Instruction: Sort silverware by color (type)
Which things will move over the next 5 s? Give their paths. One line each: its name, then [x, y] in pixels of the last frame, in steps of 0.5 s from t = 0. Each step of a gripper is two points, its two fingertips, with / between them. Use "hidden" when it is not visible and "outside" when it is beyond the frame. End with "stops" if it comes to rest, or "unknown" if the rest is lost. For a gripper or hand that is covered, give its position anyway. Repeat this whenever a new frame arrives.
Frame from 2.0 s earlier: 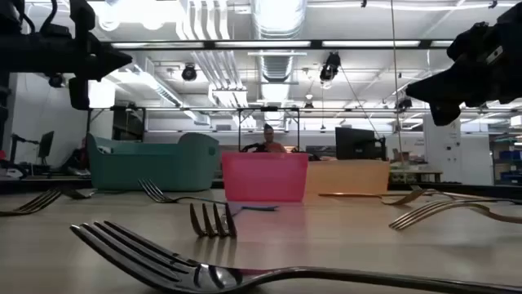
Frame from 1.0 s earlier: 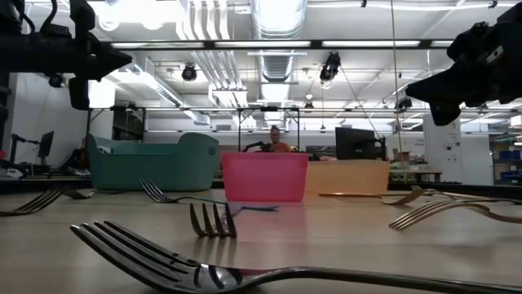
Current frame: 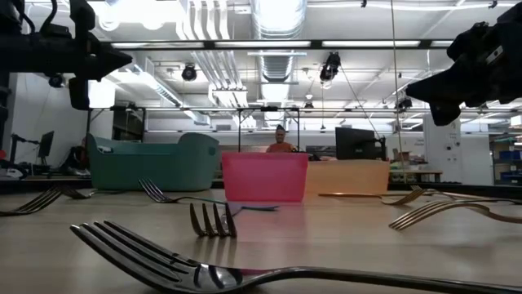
robot's left gripper: [132, 59]/[132, 59] [132, 59]/[132, 59] [132, 59]/[132, 59] [135, 54]/[135, 54] [147, 45]/[147, 45] [148, 19]/[148, 19] [157, 20]/[157, 20] [168, 38]/[168, 38] [179, 21]/[179, 21] [185, 29]/[185, 29] [185, 27]/[185, 27]
robot's right gripper: [406, 109]/[405, 110] [406, 109]/[405, 110] [406, 109]/[405, 110] [399, 77]/[398, 80] [378, 64]/[378, 66] [363, 70]/[363, 72] [366, 92]/[367, 93] [365, 107]/[365, 108] [381, 101]/[381, 103] [376, 89]/[375, 91] [487, 116]/[483, 119]

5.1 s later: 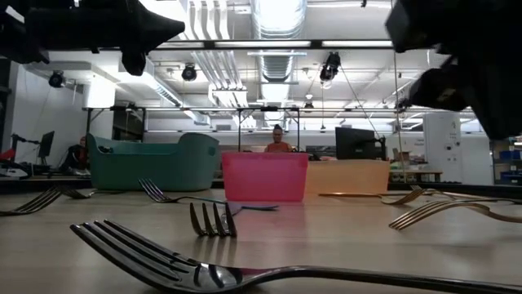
gold fork: [477, 214] [477, 214] [477, 214] [451, 175] [407, 110] [330, 39] [286, 12] [254, 7] [230, 9] [222, 10] [221, 16]
robot's left gripper: [186, 28]/[186, 28] [191, 26]/[191, 26] [194, 27]/[194, 27] [195, 29]/[195, 29] [196, 29]/[196, 29] [191, 1]/[191, 1] outside outside outside outside outside
robot's right gripper: [512, 129]/[507, 132] outside/[517, 164] outside/[482, 213] [472, 237]/[463, 235] [383, 119]/[382, 119] outside outside outside outside outside outside

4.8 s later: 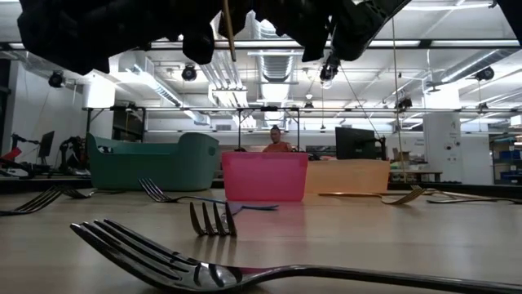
gold fork: [226, 11] [214, 22] [199, 36] [190, 48] [188, 49] [188, 50] [188, 50] [188, 50] [191, 43] [211, 44] [219, 46]
robot's left gripper: outside [238, 12]/[238, 11] [207, 36]/[207, 35] [200, 51]/[200, 51] [199, 56]/[199, 56] [199, 57]/[199, 56] [199, 56]/[199, 56] [199, 56]/[199, 56] [202, 47]/[202, 46] [223, 49]/[223, 49] [236, 50]/[236, 50]
robot's right gripper: outside outside outside/[204, 14] [196, 29]/[196, 44] [215, 27]/[216, 42] [234, 38]/[237, 51] [227, 47]/[229, 60] [214, 39]/[218, 51] [210, 24]/[214, 36] [208, 15]/[213, 29] [210, 26]/[213, 37]

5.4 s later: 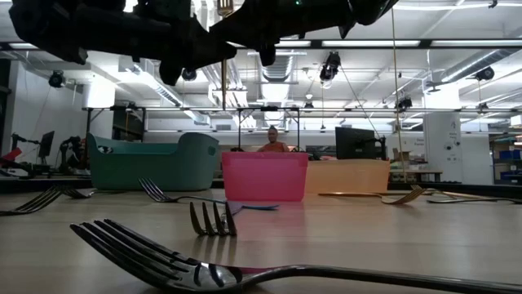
gold fork: [224, 47] [244, 58] [264, 69] [286, 95] [288, 116] [288, 127] [291, 133] [286, 136] [278, 137] stops
robot's left gripper: [235, 52]/[235, 51] [230, 55]/[233, 49] [201, 53]/[202, 51] [175, 9]/[167, 4] [171, 7]/[166, 4] [178, 26]/[175, 24] [178, 37]/[177, 35] [178, 43]/[178, 42] stops
robot's right gripper: [211, 31]/[212, 31] [217, 46]/[217, 47] [249, 69]/[249, 69] [265, 99]/[265, 99] [266, 127]/[266, 128] [271, 136]/[271, 137] [272, 140]/[272, 140] [267, 142]/[267, 143] [258, 140]/[258, 140] [259, 144]/[260, 144] [259, 144]/[260, 144]

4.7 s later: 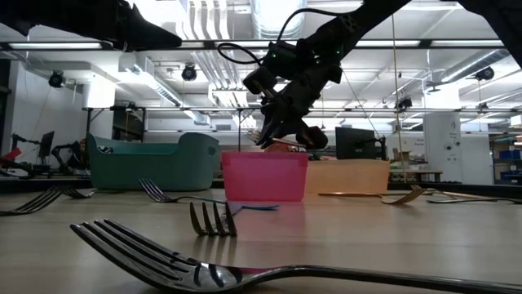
gold fork: [276, 140] [276, 140] [276, 140] [277, 140] [272, 137] [271, 160] [276, 169] stops
robot's left gripper: [181, 43]/[181, 42] [181, 43]/[181, 42] [181, 43]/[181, 42] [182, 40]/[182, 39] [182, 36]/[182, 35] [183, 30]/[183, 29] [183, 30]/[183, 29] [185, 36]/[185, 35] [180, 73]/[181, 68] [150, 103]/[152, 96] [107, 112]/[110, 104]
robot's right gripper: [259, 144]/[260, 144] [259, 144]/[260, 144] [259, 144]/[260, 144] [262, 145]/[263, 145] [257, 142]/[257, 142] [252, 140]/[261, 148] [251, 127]/[262, 138] [252, 103]/[260, 114] [224, 67]/[225, 76] [224, 60]/[222, 66] [242, 46]/[241, 50]

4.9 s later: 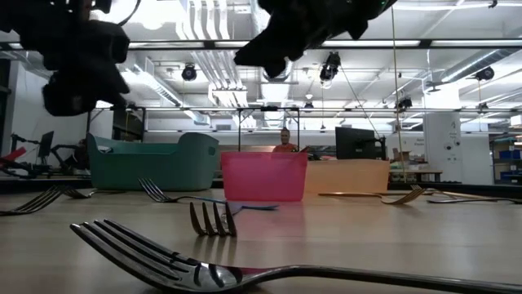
dark metal fork: [18, 207] [18, 207] [18, 207] [18, 207] [18, 207] [17, 207] [12, 198] [54, 116] [118, 59] [156, 89] [160, 107]
robot's left gripper: [122, 105]/[124, 96] [60, 121]/[67, 111] outside outside outside outside outside [2, 119]/[2, 118] [163, 55]/[163, 55] [164, 91]/[164, 91] [164, 118]/[164, 118]
robot's right gripper: [238, 52]/[236, 57] [255, 22]/[253, 26] [263, 45]/[261, 47] [263, 51]/[261, 52] [267, 54]/[265, 56] [267, 52]/[265, 54] [274, 60]/[272, 62] [279, 63]/[277, 65] [292, 75]/[289, 78] [286, 71]/[283, 73] [279, 65]/[277, 66]

